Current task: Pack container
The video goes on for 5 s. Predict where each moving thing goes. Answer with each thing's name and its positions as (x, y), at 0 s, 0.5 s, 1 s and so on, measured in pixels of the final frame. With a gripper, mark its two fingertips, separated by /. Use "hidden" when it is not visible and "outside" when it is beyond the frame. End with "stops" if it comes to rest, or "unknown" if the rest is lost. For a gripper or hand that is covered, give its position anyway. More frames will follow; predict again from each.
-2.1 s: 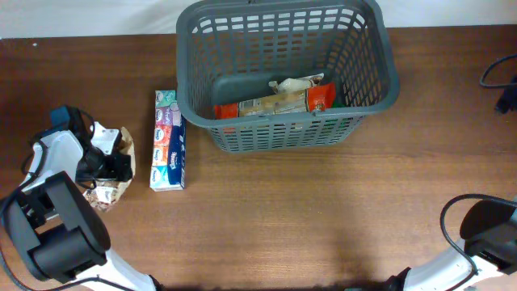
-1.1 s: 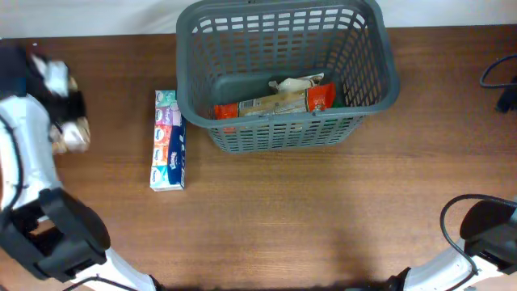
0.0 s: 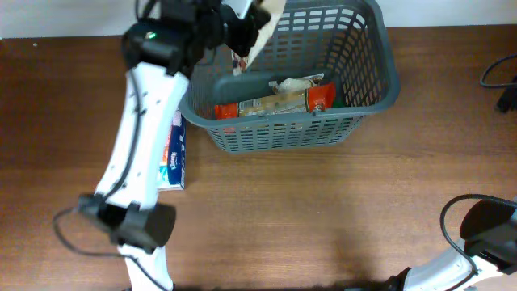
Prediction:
beige food pouch: (257, 31) (273, 57) (275, 64) stops
Kleenex tissue multipack: (168, 141) (168, 141) (168, 141) (168, 141) (168, 141) (168, 141) (168, 141) (168, 141) (168, 141) (168, 140) (161, 130)
robot's left gripper: (269, 16)/(269, 16) (263, 45)/(272, 51) (242, 5)/(272, 27) (64, 24)/(135, 43) (98, 88)/(145, 91) (135, 141)/(172, 134) (141, 143)/(179, 140) (152, 149)/(188, 148) (154, 153)/(190, 151) (160, 155)/(186, 154) (170, 153)/(174, 153)

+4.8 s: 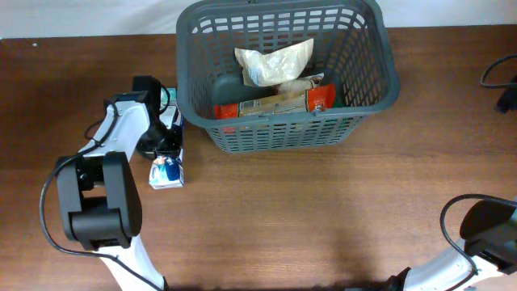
Kleenex tissue multipack: (167, 138) (152, 117) (131, 32) (189, 23) (224, 32) (260, 40) (267, 59) (267, 81) (267, 86) stops
robot's left gripper: (170, 154)/(174, 154) (152, 128)/(156, 128) outside (236, 10)/(240, 16) (251, 27)/(254, 32) (265, 44)/(268, 48) (262, 56)/(271, 69) (258, 49)/(275, 69) outside/(217, 12) (76, 27)/(133, 65) (20, 161)/(122, 181)

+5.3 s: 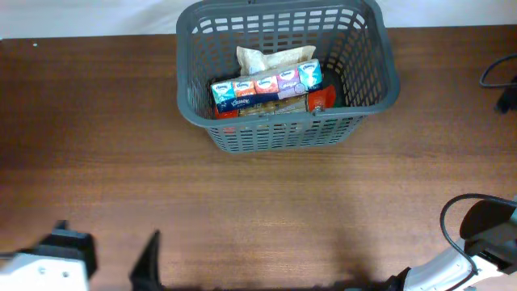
robot's left gripper: (80, 219)/(156, 228) (177, 226)/(211, 233) (195, 240)/(221, 239) (165, 168)/(202, 189) (162, 148)/(205, 174) (149, 159)/(198, 174) (146, 165)/(193, 175) (137, 169)/(184, 174) (138, 173)/(182, 174) (144, 180)/(187, 180) (144, 180)/(187, 180)

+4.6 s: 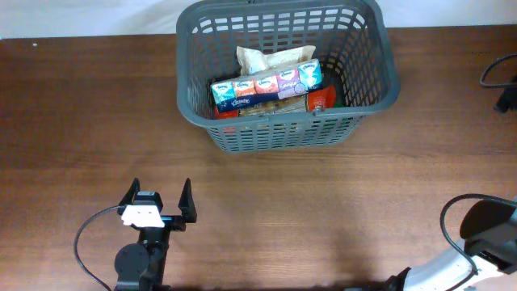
robot's right gripper: (502, 111)/outside (502, 111)/outside (502, 111)/outside (502, 111)/outside (509, 98)/outside outside outside (466, 46)/outside (459, 103)/outside (441, 135)/(507, 136) (421, 153)/(482, 153)

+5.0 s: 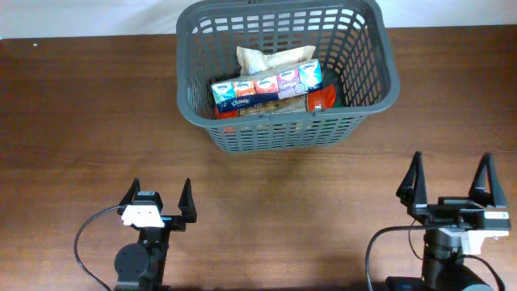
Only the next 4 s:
robot's right gripper: (421, 153)/(482, 153) (408, 162)/(464, 161) (403, 161)/(456, 161) (392, 161)/(442, 160) (375, 166)/(420, 163) (369, 173)/(412, 170) stops

